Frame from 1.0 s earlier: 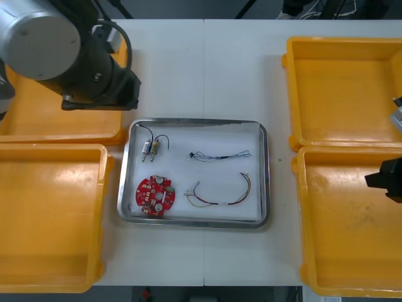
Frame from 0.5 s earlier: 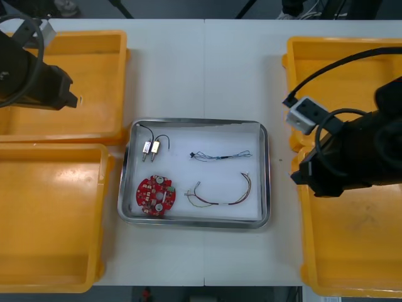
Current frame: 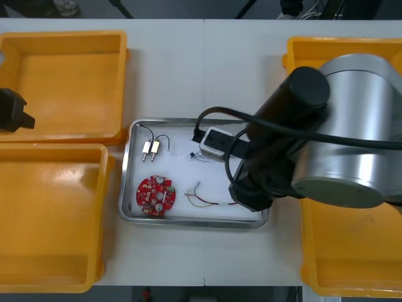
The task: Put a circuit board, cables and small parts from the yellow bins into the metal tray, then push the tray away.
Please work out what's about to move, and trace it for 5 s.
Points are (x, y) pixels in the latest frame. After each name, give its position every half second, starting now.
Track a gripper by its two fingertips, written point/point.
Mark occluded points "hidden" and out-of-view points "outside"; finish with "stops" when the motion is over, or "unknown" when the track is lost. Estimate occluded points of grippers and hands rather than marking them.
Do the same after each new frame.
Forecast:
metal tray: (194, 172) (194, 172) (194, 172) (194, 172) (199, 168) (201, 151) (199, 128) (196, 102) (195, 78) (197, 61) (201, 53)
red circuit board: (155, 196) (155, 196) (155, 196) (155, 196) (159, 189) (162, 169) (160, 144) (159, 119) (159, 96) (163, 80) (167, 73)
blue and black cable: (220, 155) (220, 155) (220, 155) (220, 155) (225, 151) (229, 137) (226, 114) (222, 91) (219, 69) (219, 51) (221, 43)
red, black and yellow cable: (219, 191) (219, 191) (219, 191) (219, 191) (222, 187) (224, 171) (222, 146) (220, 120) (219, 96) (220, 77) (222, 68)
small silver part with wire: (146, 147) (146, 147) (146, 147) (146, 147) (151, 141) (158, 123) (157, 102) (154, 81) (152, 61) (154, 45) (157, 39)
small brass part with wire: (156, 147) (156, 147) (156, 147) (156, 147) (161, 142) (167, 124) (165, 103) (163, 82) (161, 62) (163, 46) (165, 39)
left gripper: (33, 128)/(35, 120) (22, 160)/(24, 153) (16, 160)/(18, 152) (13, 160)/(14, 153) stops
right gripper: (235, 199)/(231, 192) (198, 217)/(197, 211) (193, 221)/(193, 215) (192, 225)/(192, 220) (191, 222)/(191, 217) (189, 204)/(189, 199) (187, 177)/(187, 172) (187, 148)/(187, 143) (191, 121)/(191, 116) (202, 101)/(203, 96) (207, 94)/(208, 89)

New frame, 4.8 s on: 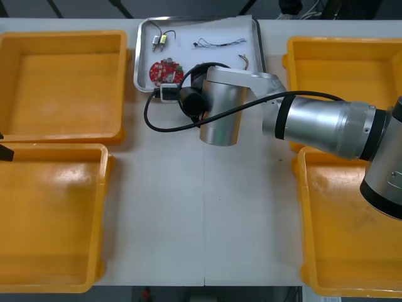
right gripper: (209, 94)/(210, 89) (204, 94)/(205, 89) (199, 94)/(201, 89) (214, 111)/(215, 106) (254, 126)/(255, 120) (299, 141)/(299, 133) (354, 152)/(353, 143) (383, 169)/(383, 160) (394, 183)/(394, 174) (393, 188)/(392, 179) (391, 193)/(391, 184)

